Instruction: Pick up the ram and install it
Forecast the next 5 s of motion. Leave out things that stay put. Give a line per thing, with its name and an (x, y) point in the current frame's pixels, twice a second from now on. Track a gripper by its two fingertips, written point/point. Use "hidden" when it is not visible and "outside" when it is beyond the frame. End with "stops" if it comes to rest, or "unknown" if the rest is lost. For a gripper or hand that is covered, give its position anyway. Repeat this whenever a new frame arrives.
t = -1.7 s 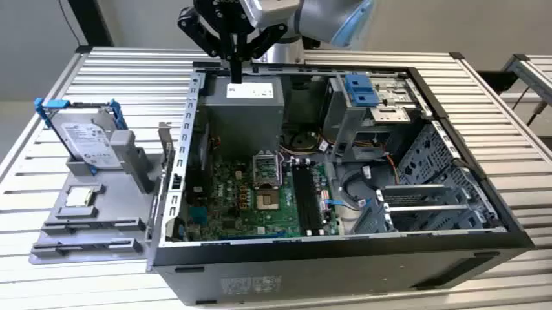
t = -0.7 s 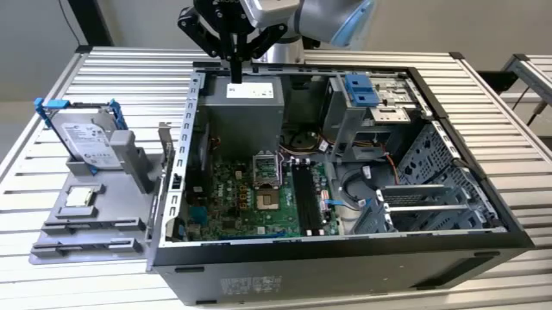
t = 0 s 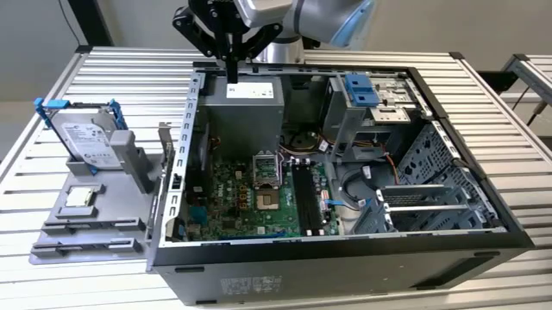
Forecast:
black robot gripper: (230, 83)/(235, 83) (219, 83)/(225, 83) (208, 83)/(213, 83) (195, 84)/(200, 84) (187, 84)/(192, 84) (180, 85)/(185, 85) (173, 85)/(179, 85) (169, 85)/(174, 85) (166, 85)/(171, 85) (161, 86)/(166, 86) (157, 86)/(162, 86)

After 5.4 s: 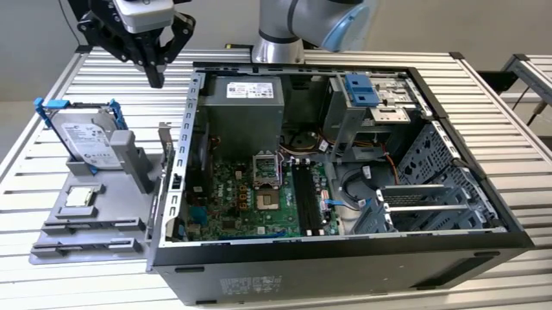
black robot gripper: (154, 87)/(160, 87) (151, 88)/(156, 88) (146, 88)/(151, 88) (140, 89)/(145, 89) (134, 89)/(139, 89) (123, 90)/(129, 90) (111, 91)/(116, 91) (99, 92)/(105, 92) (85, 93)/(90, 93) (73, 93)/(78, 93) (62, 94)/(67, 94)

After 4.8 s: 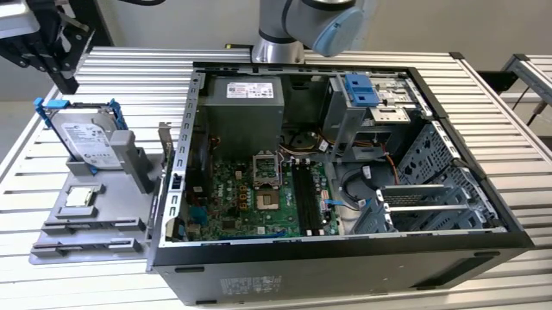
black robot gripper: (66, 94)/(72, 94) (55, 95)/(60, 95) (49, 96)/(55, 96) (47, 99)/(52, 99) (41, 108)/(46, 108) (37, 115)/(43, 115) (35, 120)/(40, 120) (33, 126)/(38, 126) (31, 131)/(36, 131) (28, 138)/(34, 138) (26, 145)/(31, 145)

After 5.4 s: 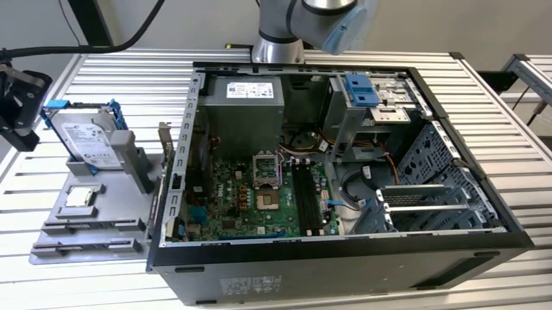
black robot gripper: (24, 151)/(29, 151) (22, 157)/(27, 157) (20, 161)/(26, 161) stops

